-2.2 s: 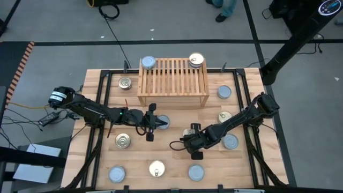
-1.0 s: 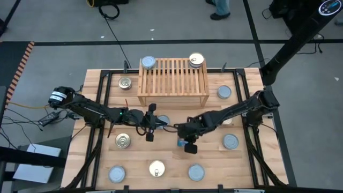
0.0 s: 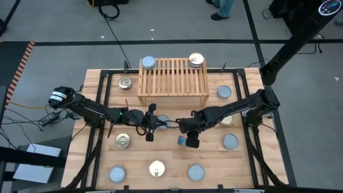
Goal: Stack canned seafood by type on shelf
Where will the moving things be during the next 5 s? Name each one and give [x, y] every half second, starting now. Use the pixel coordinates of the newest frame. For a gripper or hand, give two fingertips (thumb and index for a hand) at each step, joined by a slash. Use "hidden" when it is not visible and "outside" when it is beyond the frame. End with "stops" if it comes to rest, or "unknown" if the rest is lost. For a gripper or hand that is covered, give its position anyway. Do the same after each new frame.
blue-labelled can with gold pull-tab lid: [183, 140] [183, 140] hidden hidden hidden hidden [181, 117] [184, 103] [188, 86] [192, 69] [195, 64]
robot's right gripper: [189, 135]/[189, 131] [189, 144]/[190, 134] [185, 146]/[188, 134] [186, 147]/[188, 135] [186, 145]/[187, 137] [184, 141]/[185, 133] [185, 127]/[185, 118] [185, 106]/[186, 98] [189, 89]/[189, 82] [194, 76]/[194, 69] [201, 70]/[202, 62]

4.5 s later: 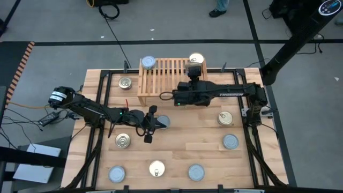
blue-labelled can with gold pull-tab lid: [192, 69] [195, 64] [196, 59] [194, 54] [195, 53] [196, 55] [197, 55] hidden hidden hidden [197, 55]
robot's left gripper: [166, 126]/[166, 127] [167, 117]/[167, 117] [162, 110]/[162, 110] stops
robot's right gripper: [194, 76]/[194, 69] [201, 70]/[202, 62] [200, 67]/[201, 60] [194, 61]/[195, 53] [197, 58]/[197, 51] [197, 60]/[197, 52] [199, 62]/[198, 53] [197, 65]/[198, 55] [198, 64]/[200, 54] [197, 64]/[200, 54] [195, 77]/[197, 71]

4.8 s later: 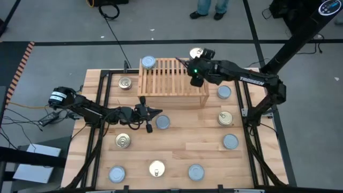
bystander's hand: outside outside outside outside outside outside outside [277, 26]/[280, 31] [262, 25]/[265, 39] [286, 17]/[288, 23] [287, 23]/[289, 28]
robot's left gripper: [162, 111]/[162, 111] [162, 111]/[162, 111] [163, 112]/[163, 112] [163, 117]/[163, 118] [164, 118]/[164, 118] [162, 134]/[162, 134] [151, 151]/[151, 151] [131, 161]/[131, 161] [142, 145]/[142, 146] [158, 130]/[158, 130] [161, 124]/[161, 125]
robot's right gripper: [195, 70]/[198, 60] [194, 91]/[194, 90] [191, 119]/[191, 119] [196, 141]/[196, 140] [191, 151]/[191, 150] [194, 148]/[193, 147] [193, 145]/[193, 145] stops

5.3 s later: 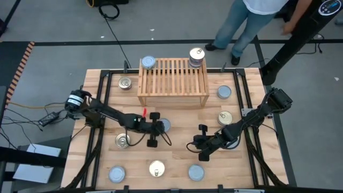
can with plain blue-grey top: [163, 125] [164, 128] [164, 127] [165, 133] [167, 142] [170, 144] [170, 140] [169, 135] stops
bystander's hand: [284, 29]/[284, 35] [261, 17]/[262, 25] [278, 12]/[280, 18] [270, 7]/[271, 14] [269, 10]/[271, 16] [256, 12]/[258, 22] [242, 12]/[242, 25] [231, 7]/[230, 17] [233, 8]/[232, 17] outside [271, 23]/[274, 29]
robot's left gripper: [163, 131]/[163, 131] [164, 134]/[163, 137] [163, 131]/[163, 134] [163, 138]/[163, 138] [167, 147]/[167, 147] [170, 144]/[170, 144] [170, 141]/[170, 141] [169, 135]/[169, 135] [165, 136]/[164, 138] [165, 137]/[164, 140] [165, 139]/[165, 139]

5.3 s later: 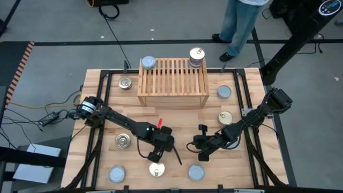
bystander's hand: outside [271, 14]/[274, 19] outside [271, 21]/[274, 28] outside [269, 9]/[272, 13] [243, 4]/[242, 13] [266, 20]/[267, 27] [244, 17]/[244, 26] [262, 33]/[265, 40] [244, 20]/[245, 28]
robot's left gripper: [167, 148]/[167, 148] [167, 141]/[167, 143] [168, 136]/[168, 140] [167, 135]/[167, 139] [165, 134]/[166, 138] [164, 133]/[166, 138] [162, 134]/[164, 139] [163, 136]/[164, 140] [163, 139]/[163, 140] [166, 133]/[166, 133] [162, 137]/[162, 139]

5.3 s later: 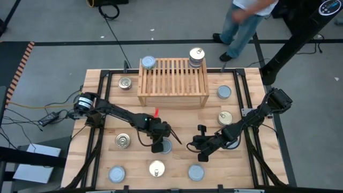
can with plain blue-grey top: [165, 146] [164, 145] [163, 145] [163, 145] [164, 145] [164, 144] [166, 143] [168, 141] stops
bystander's hand: [234, 13]/[233, 21] [224, 9]/[220, 16] [229, 18]/[226, 26] [237, 28]/[235, 36] [235, 23]/[233, 29] [236, 21]/[235, 31] [248, 26]/[248, 36] [271, 37]/[272, 43] [231, 1]/[230, 5] [238, 9]/[238, 14] [244, 16]/[245, 24]
robot's left gripper: [162, 138]/[162, 140] [164, 137]/[164, 137] [166, 138]/[166, 138] [167, 141]/[167, 141] [170, 141]/[170, 141] [174, 137]/[174, 137] [164, 146]/[164, 146] [168, 141]/[168, 141] [172, 138]/[172, 138] [163, 137]/[163, 137] [161, 135]/[161, 135]
robot's right gripper: [191, 145]/[191, 144] [191, 145]/[191, 144] [191, 145]/[191, 144] [187, 146]/[187, 146] [186, 146]/[186, 146] [186, 146]/[186, 146] [182, 149]/[182, 149] [181, 147]/[181, 147] [180, 145]/[180, 145] [176, 146]/[176, 146] [173, 150]/[172, 148]

